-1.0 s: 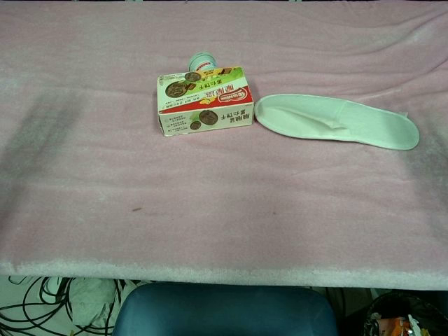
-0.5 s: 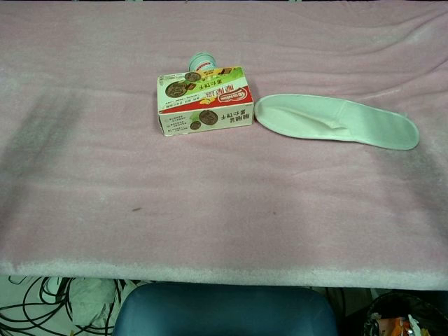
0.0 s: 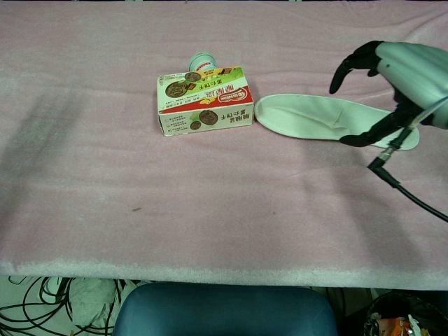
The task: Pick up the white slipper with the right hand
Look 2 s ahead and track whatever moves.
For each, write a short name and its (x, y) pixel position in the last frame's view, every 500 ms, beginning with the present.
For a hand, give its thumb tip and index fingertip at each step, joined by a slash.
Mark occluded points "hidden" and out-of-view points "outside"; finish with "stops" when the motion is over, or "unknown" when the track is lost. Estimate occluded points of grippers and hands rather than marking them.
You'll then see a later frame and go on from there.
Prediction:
white slipper: (337, 120) (337, 120) (338, 118) (338, 116) (349, 60)
right robot hand: (341, 140)/(332, 92) (310, 141)/(305, 103) (321, 116)/(323, 102) (321, 111)/(329, 103) (344, 53)/(357, 45)

